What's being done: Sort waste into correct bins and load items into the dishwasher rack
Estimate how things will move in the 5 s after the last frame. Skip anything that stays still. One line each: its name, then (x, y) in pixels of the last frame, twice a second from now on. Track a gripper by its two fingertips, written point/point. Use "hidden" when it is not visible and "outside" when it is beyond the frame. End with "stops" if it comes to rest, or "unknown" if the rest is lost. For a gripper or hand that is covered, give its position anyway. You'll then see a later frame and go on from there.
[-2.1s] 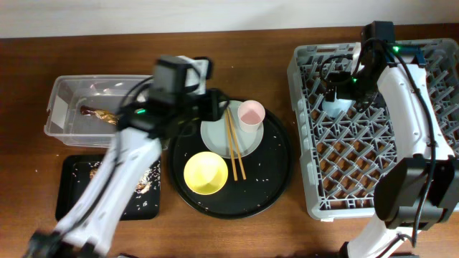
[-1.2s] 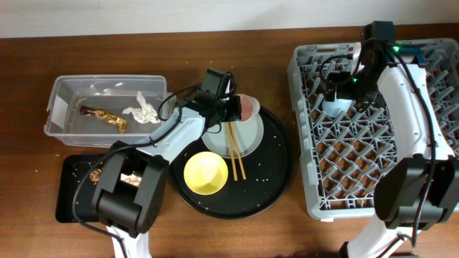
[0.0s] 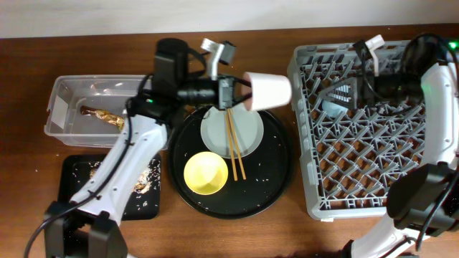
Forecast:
pink cup: (267, 91) (273, 96) (274, 98) (274, 100) (273, 100) (272, 98) (271, 99) (271, 98) (271, 98) (273, 97) (274, 91)
robot's left gripper: (261, 90)/(261, 90) (266, 93)/(266, 93) (245, 82)/(245, 82) (267, 97)/(267, 97) (267, 98)/(267, 98) (266, 96)/(266, 96) (267, 97)/(267, 97) (266, 97)/(266, 97) (266, 97)/(267, 97) (266, 97)/(266, 97) (269, 87)/(269, 87)
robot's right gripper: (318, 95)/(326, 89) (295, 106)/(301, 92) (293, 107)/(298, 92) (283, 114)/(286, 95) (278, 115)/(280, 98) (279, 112)/(281, 99) (279, 113)/(281, 94) (278, 107)/(279, 91) (279, 109)/(279, 93) (276, 113)/(276, 97) (275, 108)/(274, 93)

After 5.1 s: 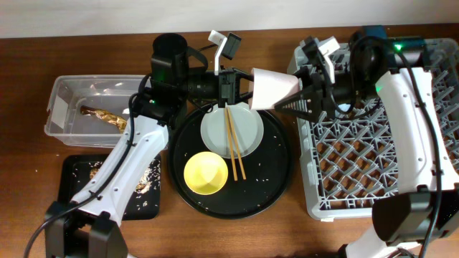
pink cup: (275, 90) (274, 90) (278, 90) (296, 94) (325, 108) (354, 121) (355, 127) (348, 130) (343, 133) stops
wooden chopstick: (237, 143) (237, 143) (237, 143) (237, 143) (237, 143) (237, 143) (237, 143) (237, 143) (237, 143) (237, 143) (227, 148)
wooden chopstick: (231, 145) (231, 145) (231, 145) (231, 145) (231, 145) (231, 145) (231, 145) (231, 145) (231, 145) (231, 145) (222, 156)
robot's left gripper: (269, 87)/(269, 87) (269, 88)/(269, 88) (269, 90)/(271, 93) (224, 79)/(229, 78) (212, 108)/(224, 104) (212, 112)/(226, 110) (212, 112)/(226, 111) (192, 108)/(207, 106) (106, 126)/(138, 108) (101, 127)/(133, 108) (101, 127)/(133, 108)
robot's right gripper: (277, 106)/(275, 91) (282, 100)/(280, 85) (278, 99)/(276, 88) (306, 98)/(310, 92) (358, 118)/(375, 122) (358, 121)/(374, 126) (344, 125)/(364, 130) (338, 123)/(366, 131) (256, 122)/(273, 117) (237, 133)/(248, 128) (238, 144)/(248, 139)

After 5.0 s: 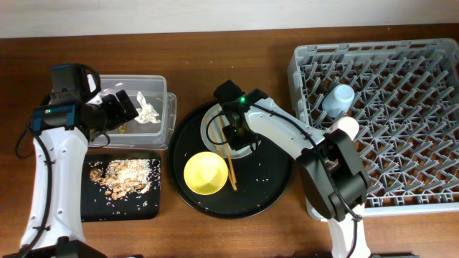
wooden chopstick: (227, 148) (226, 148) (225, 148) (225, 148) (230, 150) (281, 131) (320, 114) (311, 111) (311, 115) stops
robot's right gripper: (238, 144)/(248, 139) (236, 139)/(248, 134) (222, 136)/(234, 133) (219, 144)/(230, 140) (228, 146)/(228, 146) (291, 109)/(292, 109) (320, 115)/(321, 115) (314, 117)/(320, 117) (258, 142)/(264, 140) (237, 176)/(244, 169) (230, 171)/(238, 162)

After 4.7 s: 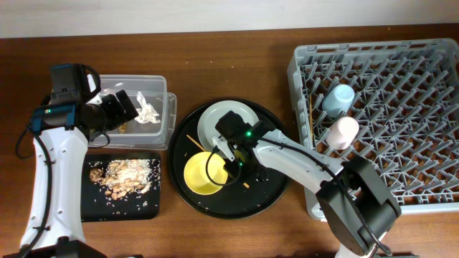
wooden chopstick: (218, 161) (218, 161) (218, 161) (218, 160) (219, 159) (218, 157) (225, 170) (221, 173) (221, 175) (245, 154) (272, 130)
robot's right gripper: (236, 176)/(244, 169) (227, 173)/(235, 165) (228, 173)/(236, 164) (232, 177)/(238, 170) (239, 177)/(239, 177) (233, 166)/(234, 166) (238, 160)/(238, 160) (230, 159)/(239, 154) (228, 177)/(236, 174) (222, 187)/(231, 184) (233, 186)/(233, 186)

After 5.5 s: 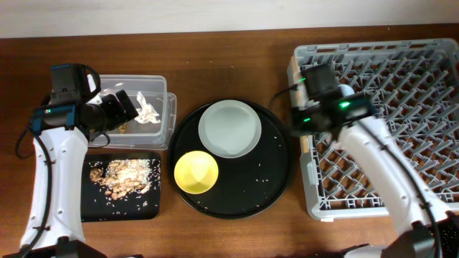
wooden chopstick: (300, 105) (305, 109) (311, 114) (314, 117) stops
yellow bowl: (196, 172) (196, 172) (196, 172) (196, 172) (196, 172) (201, 171) (224, 157) (307, 92) (347, 56) (358, 53) (370, 56)
robot's right gripper: (303, 121)/(304, 121) (327, 122)/(328, 122) (315, 127)/(327, 126) (242, 150)/(256, 145) (179, 186)/(194, 172) (190, 189)/(196, 182) (190, 177)/(190, 177) (287, 86)/(288, 85) (357, 58)/(357, 58) (360, 55)/(360, 55) (367, 62)/(367, 62)

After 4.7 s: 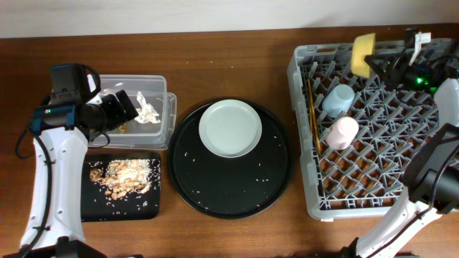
yellow bowl: (363, 55) (375, 56) (374, 59) (365, 59) (372, 65) (383, 79) hidden hidden (386, 87) stops
robot's right gripper: (365, 58)/(365, 58) (379, 57)/(380, 57) (376, 64)/(376, 64) (365, 62)/(365, 62) (378, 68)/(378, 68) (395, 83)/(394, 88) (397, 80)/(403, 88) (279, 103)/(296, 100) (261, 114)/(276, 112) (253, 127)/(265, 125) (254, 128)/(258, 127)

